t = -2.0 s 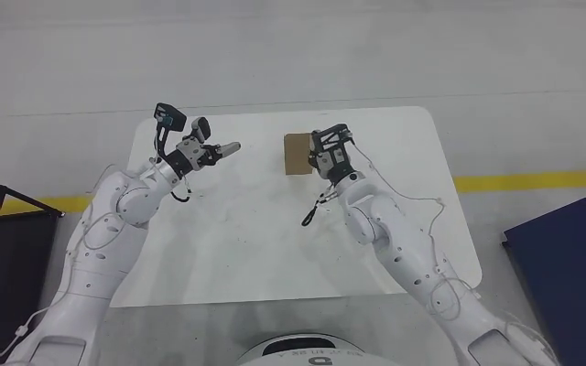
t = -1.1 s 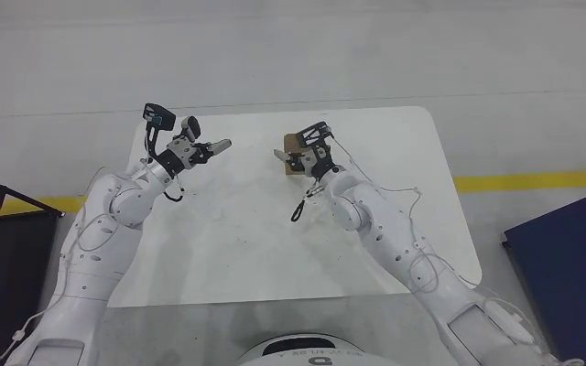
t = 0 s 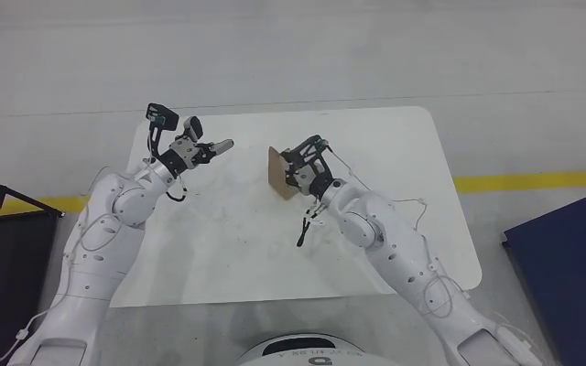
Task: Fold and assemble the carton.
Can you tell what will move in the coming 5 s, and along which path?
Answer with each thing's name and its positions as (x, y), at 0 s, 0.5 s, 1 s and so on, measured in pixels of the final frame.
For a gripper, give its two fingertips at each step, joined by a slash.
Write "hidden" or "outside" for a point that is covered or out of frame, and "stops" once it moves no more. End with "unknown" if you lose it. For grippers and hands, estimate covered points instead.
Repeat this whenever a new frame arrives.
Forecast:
brown cardboard carton: (286, 172) (265, 207) (266, 216) (272, 221) stops
robot's left gripper: (198, 121)/(234, 144) (214, 137)/(246, 165) (230, 149)/(255, 185) (229, 150)/(255, 185) (237, 172)/(255, 213) (238, 178)/(255, 221) (253, 176)/(266, 220) (260, 176)/(272, 220) (260, 173)/(273, 216) (260, 172)/(272, 216) (237, 152)/(259, 190)
robot's right gripper: (278, 157)/(279, 157) (261, 190)/(261, 190) (260, 211)/(260, 210) (267, 219)/(267, 218) (290, 224)/(313, 175) (285, 220)/(314, 178) (280, 223)/(307, 182) (280, 211)/(310, 172) (275, 247)/(289, 194) (273, 224)/(276, 217) (272, 221)/(275, 215)

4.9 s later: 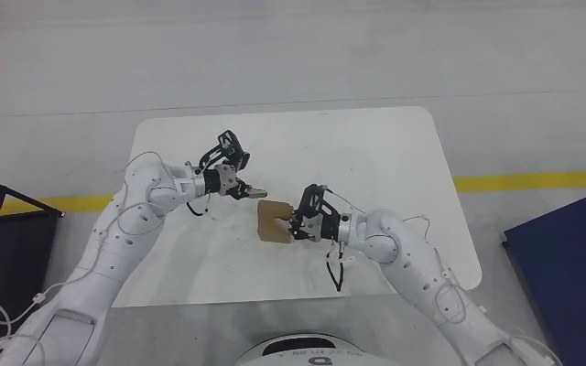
robot's left gripper: (247, 156)/(267, 196) (231, 152)/(251, 193) (267, 174)/(276, 222) (269, 176)/(276, 223) (269, 177)/(277, 220) (276, 194)/(279, 205) (274, 195)/(276, 201) (271, 185)/(277, 207) (269, 175)/(277, 198) stops
robot's right gripper: (273, 220)/(275, 217) (271, 219)/(275, 210) (269, 220)/(276, 206) (269, 229)/(285, 193) (279, 225)/(302, 187) (277, 217)/(303, 184) (275, 242)/(299, 194) (278, 241)/(297, 200) (280, 240)/(293, 201) stops

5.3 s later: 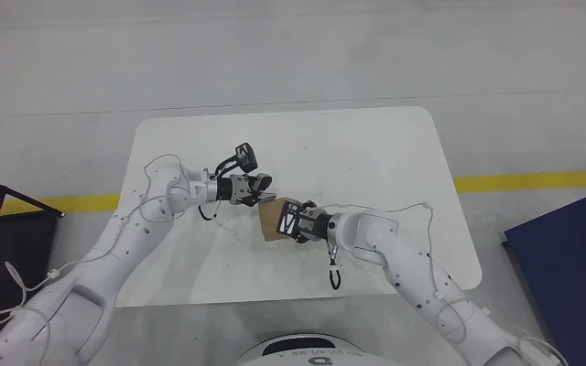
robot's left gripper: (270, 180)/(277, 200) (265, 178)/(273, 196) (268, 183)/(274, 202) (265, 184)/(271, 203) (247, 137)/(258, 157) (272, 165)/(278, 188) (274, 173)/(279, 196) (270, 176)/(275, 200) (244, 159)/(252, 180) (245, 181)/(252, 201) (248, 182)/(255, 202)
robot's right gripper: (278, 236)/(290, 199) (279, 236)/(291, 196) (279, 235)/(291, 195) (279, 234)/(292, 194) (280, 234)/(294, 193) (281, 234)/(296, 195) (280, 237)/(296, 197) (280, 223)/(297, 189) (278, 205)/(300, 172) (269, 208)/(280, 177) (264, 213)/(271, 184)

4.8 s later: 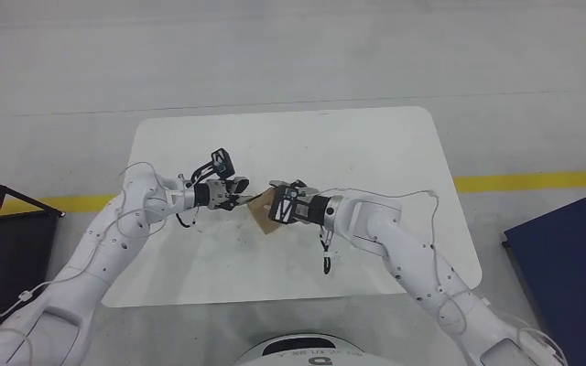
robot's left gripper: (247, 182)/(255, 202) (246, 181)/(254, 201) (243, 161)/(254, 184) (256, 170)/(263, 193) (253, 158)/(262, 181) (257, 166)/(264, 191) (262, 172)/(268, 196) (263, 171)/(268, 195) (261, 177)/(267, 199) (257, 179)/(263, 201) (255, 179)/(260, 201)
robot's right gripper: (264, 209)/(273, 180) (264, 214)/(269, 187) (263, 213)/(267, 188) (263, 215)/(270, 182) (265, 226)/(281, 172) (267, 225)/(284, 174) (262, 225)/(281, 173) (269, 242)/(284, 190) (272, 231)/(288, 184) (272, 231)/(288, 183) (261, 233)/(278, 182)

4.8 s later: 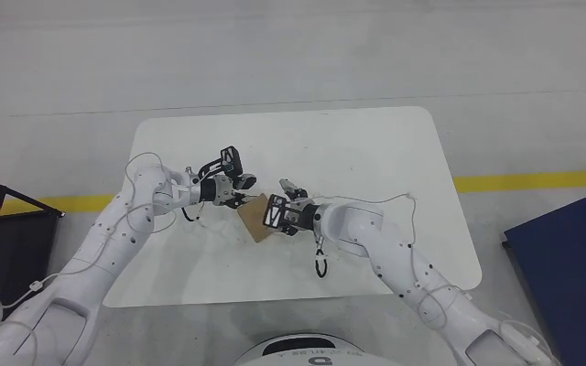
brown cardboard carton: (258, 218) (259, 216) (257, 212) (253, 205) (251, 203) (251, 203) (252, 203) (254, 205) (256, 210) stops
robot's left gripper: (255, 179)/(260, 201) (254, 179)/(260, 200) (254, 179)/(260, 200) (240, 163)/(250, 183) (232, 170)/(243, 189) (231, 158)/(243, 179) (236, 165)/(247, 185) (239, 171)/(249, 191) (242, 172)/(252, 191) (242, 173)/(251, 192) (244, 177)/(252, 197)
robot's right gripper: (268, 233)/(283, 182) (252, 218)/(275, 174) (248, 206)/(271, 170) (248, 210)/(270, 173) (248, 207)/(268, 172) (248, 207)/(268, 173) (248, 206)/(268, 172) (247, 200)/(266, 169) stops

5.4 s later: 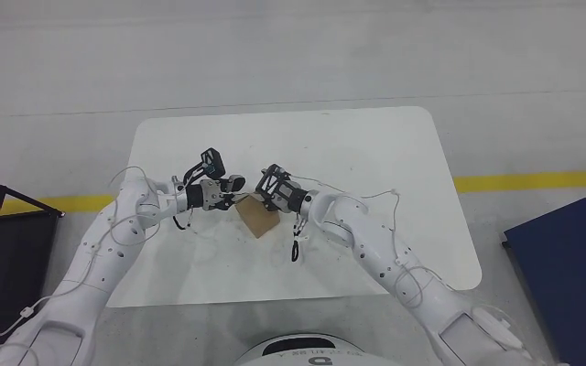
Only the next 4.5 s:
brown cardboard carton: (257, 215) (258, 216) (258, 216) (258, 216) (260, 214) (263, 209) (266, 204) (267, 200) (263, 200) (261, 200)
robot's left gripper: (244, 180)/(251, 199) (244, 183)/(251, 202) (239, 173)/(248, 193) (246, 189)/(253, 211) (224, 156)/(241, 193) (220, 177)/(238, 221) (229, 158)/(251, 200) (213, 161)/(241, 200) (215, 167)/(243, 206) (215, 167)/(241, 206)
robot's right gripper: (249, 197)/(265, 172) (251, 200)/(267, 175) (252, 203)/(268, 177) (251, 203)/(268, 176) (260, 185)/(280, 159) (274, 200)/(297, 170) (285, 204)/(308, 176) (299, 202)/(318, 181) (285, 203)/(302, 184) (286, 197)/(303, 179)

